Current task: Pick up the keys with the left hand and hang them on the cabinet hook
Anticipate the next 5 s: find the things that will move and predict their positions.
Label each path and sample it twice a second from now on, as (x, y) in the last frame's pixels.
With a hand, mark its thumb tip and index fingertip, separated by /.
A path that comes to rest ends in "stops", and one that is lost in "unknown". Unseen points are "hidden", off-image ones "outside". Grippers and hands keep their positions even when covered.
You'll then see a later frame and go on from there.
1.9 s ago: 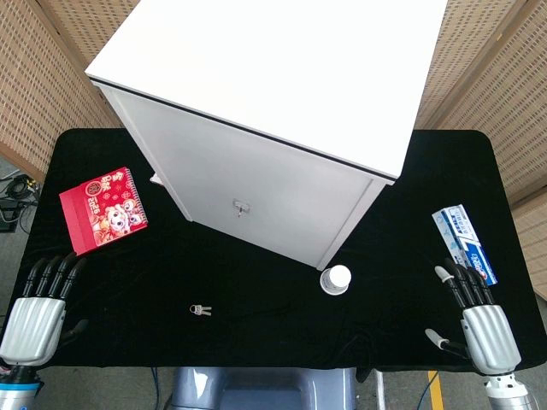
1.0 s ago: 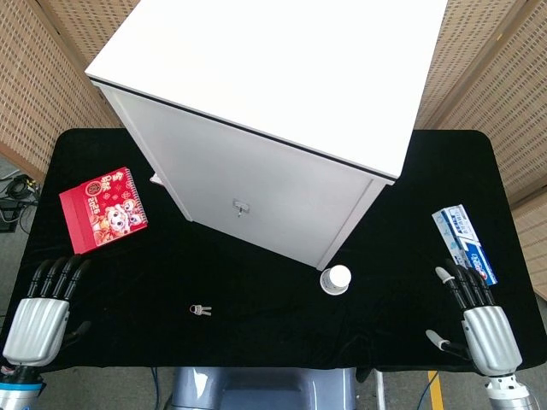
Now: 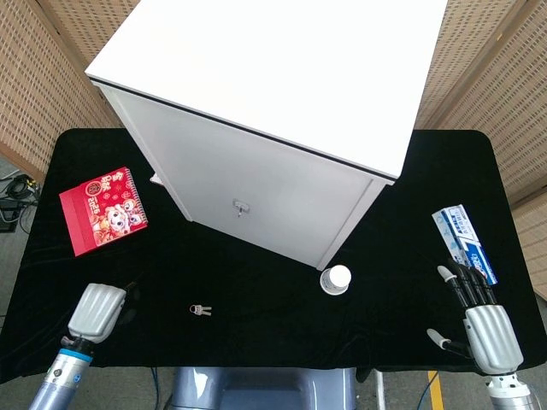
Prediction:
left robot hand: (134, 311)/(138, 281) (162, 306)/(167, 292) (181, 309)/(189, 298) (185, 311)/(191, 302) (190, 313)/(196, 304) (191, 313)/(197, 305) stops

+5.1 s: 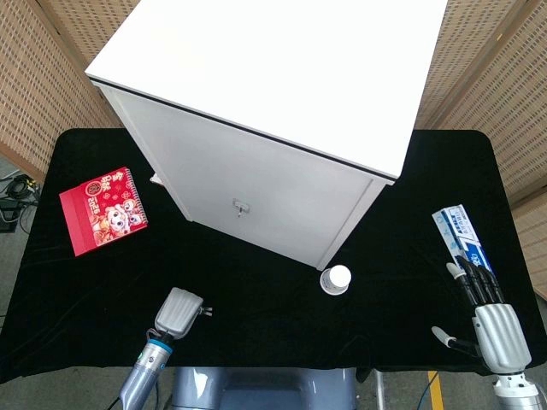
left robot hand: (196, 313)/(199, 307) (197, 306)/(200, 301) (204, 284)/(206, 277) (217, 262)/(215, 257) (231, 245)/(227, 241) (244, 231)/(239, 227) (242, 222)/(237, 218) (242, 218)/(237, 214) (242, 215)/(237, 211) (244, 217)/(240, 212) (245, 219)/(240, 213)
right robot hand: (432, 327)/(447, 264) (433, 327)/(448, 264) (434, 327)/(449, 263) (435, 326)/(451, 262) (438, 325)/(456, 261) (442, 323)/(462, 258) stops

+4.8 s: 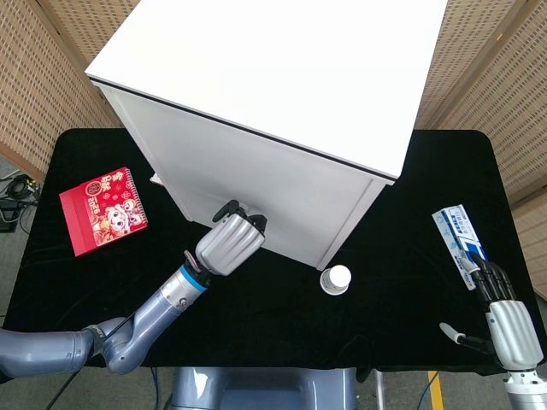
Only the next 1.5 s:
left robot hand: (245, 219)/(241, 214) (245, 219)/(238, 212) (216, 236)/(212, 226) (141, 283)/(144, 243)

